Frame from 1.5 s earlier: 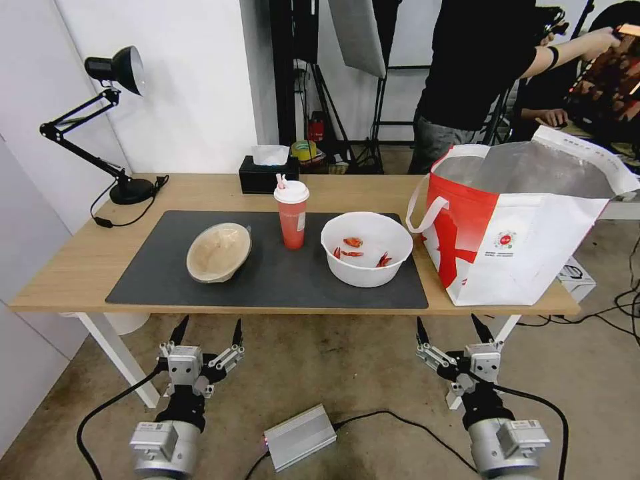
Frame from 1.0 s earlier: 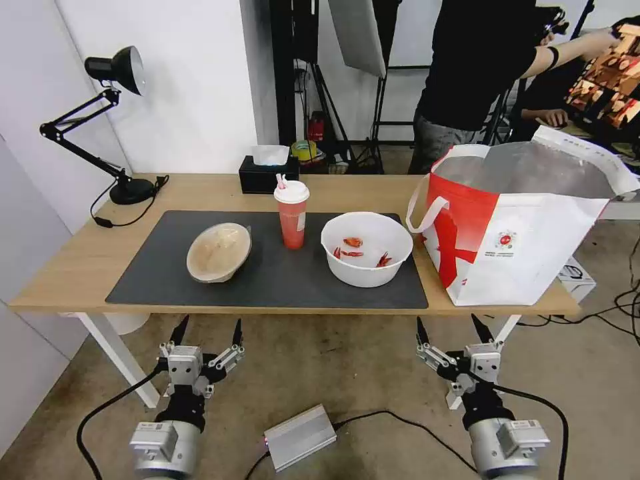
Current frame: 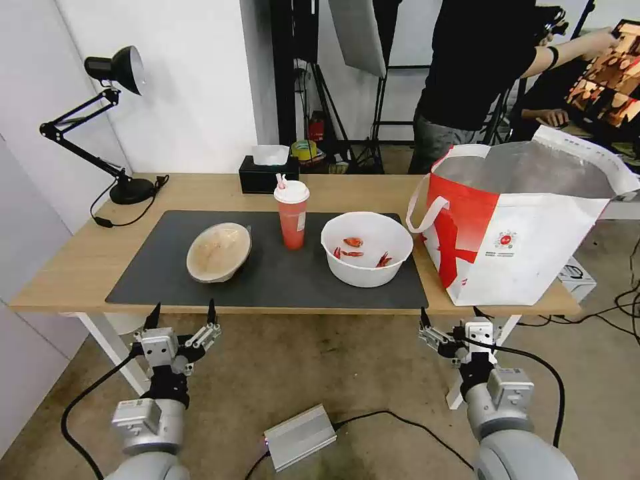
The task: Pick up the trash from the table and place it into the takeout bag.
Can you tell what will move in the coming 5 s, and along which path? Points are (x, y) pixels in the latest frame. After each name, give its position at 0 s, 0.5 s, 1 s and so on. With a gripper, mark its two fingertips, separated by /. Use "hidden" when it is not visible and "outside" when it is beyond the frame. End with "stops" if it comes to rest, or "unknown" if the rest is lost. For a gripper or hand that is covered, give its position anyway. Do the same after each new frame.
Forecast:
robot's left gripper: (157, 308)/(213, 301) (170, 317)/(225, 319) (173, 323)/(228, 327) (171, 323)/(226, 326) (169, 324)/(225, 326) (168, 327)/(223, 327) stops
robot's right gripper: (476, 310)/(423, 310) (478, 306)/(425, 305) (460, 298)/(408, 300) (426, 266)/(375, 280) (415, 226)/(371, 258) (407, 202)/(381, 240) (379, 198)/(361, 237) (368, 210)/(348, 243) (358, 227)/(336, 257) (358, 237)/(335, 265) (358, 246)/(335, 272)

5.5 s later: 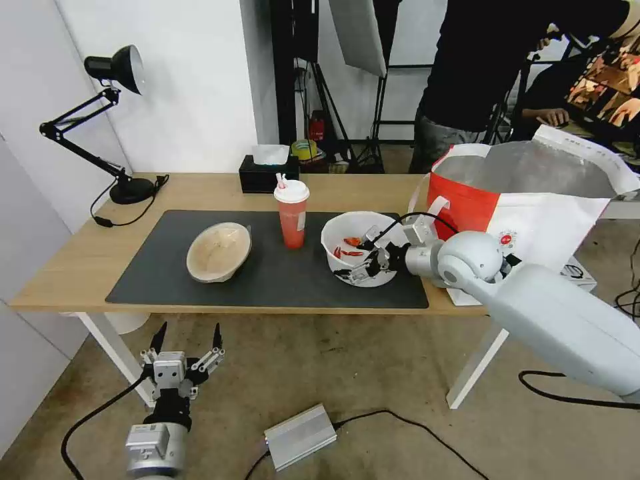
white plastic bowl with food scraps: (366, 249) (366, 249) (364, 247) (363, 246) (366, 248) (368, 247) (365, 249) (362, 250) (361, 249) (358, 238) (348, 219)
robot's right gripper: (359, 248)/(336, 273) (357, 250)/(334, 274) (355, 251)/(332, 275) (356, 253)/(333, 277) (348, 254)/(332, 271) (339, 261)/(335, 264) (333, 264)/(333, 264) (330, 267)/(329, 267) (333, 259)/(333, 259) (328, 248)/(328, 248) (318, 231)/(318, 231)

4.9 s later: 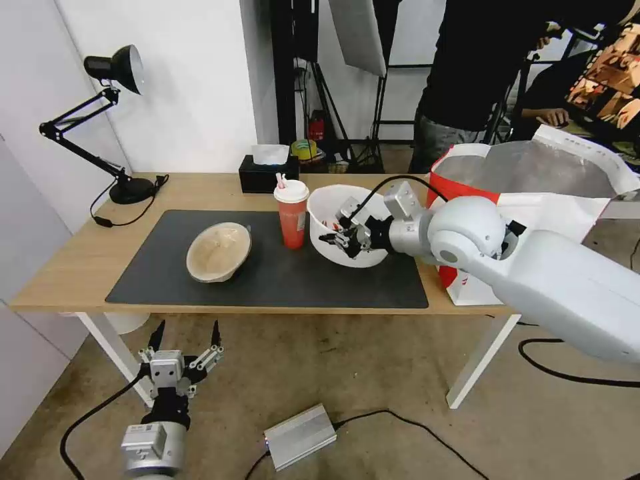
white plastic bowl with food scraps: (352, 225) (333, 193) (335, 163) (363, 137) (399, 117) (437, 121) (462, 131) (488, 140) (502, 142) (514, 144) (518, 147)
robot's right gripper: (321, 238)/(321, 238) (302, 210)/(302, 210) (304, 181)/(304, 181) (330, 151)/(330, 151) (361, 126)/(361, 126) (401, 132)/(401, 132) (431, 144)/(431, 145) (450, 150)/(450, 150) (463, 156)/(463, 156) (474, 151)/(474, 151) (480, 149)/(480, 150)

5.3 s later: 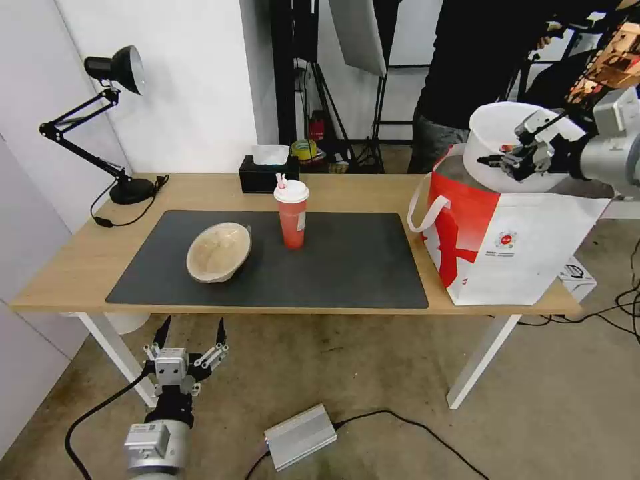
white plastic bowl with food scraps: (520, 148) (522, 153) (519, 156) (517, 163) hidden hidden hidden hidden hidden hidden hidden
robot's right gripper: (480, 161)/(480, 161) (482, 168)/(482, 168) (478, 168)/(478, 169) (478, 176)/(478, 176) (486, 170)/(475, 180) (495, 156)/(472, 178) (479, 137)/(456, 157) (449, 95)/(422, 115) (452, 81)/(406, 100) (473, 112)/(413, 133) (485, 190)/(424, 206)

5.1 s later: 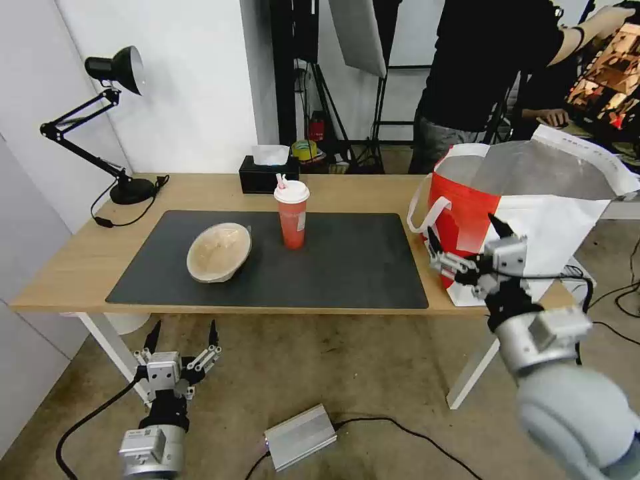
robot's right gripper: (490, 213)/(429, 226) (489, 275)/(429, 280) (479, 299)/(423, 301) (490, 307)/(434, 306) (486, 317)/(433, 315) (476, 322)/(424, 323) (474, 322)/(423, 325) (475, 318)/(423, 321) (449, 277)/(397, 286) (418, 225)/(370, 239) (364, 227)/(324, 240)

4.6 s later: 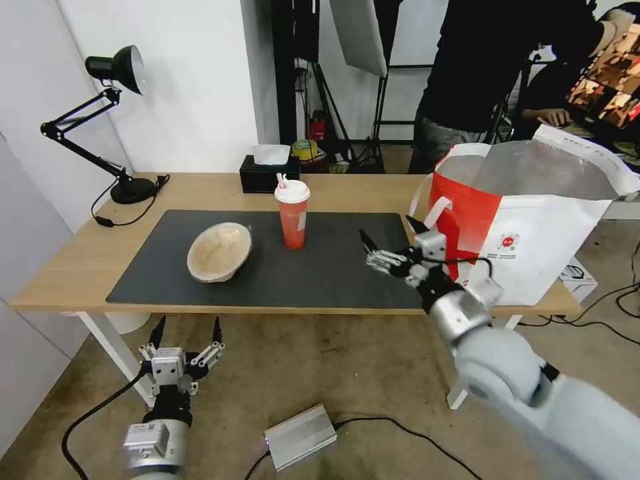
robot's left gripper: (163, 321)/(219, 319) (160, 321)/(216, 319) (158, 321)/(214, 319) (153, 320)/(210, 318) (147, 319)/(205, 316) (145, 319)/(203, 316) (148, 320)/(205, 317) stops
robot's right gripper: (405, 218)/(359, 232) (356, 226)/(317, 239) (330, 225)/(292, 238) (317, 226)/(282, 238) (315, 223)/(281, 233) (323, 222)/(289, 230) (327, 218)/(294, 225) (322, 217)/(290, 224) (317, 218)/(285, 225) (315, 218)/(283, 225) (311, 214)/(280, 222)

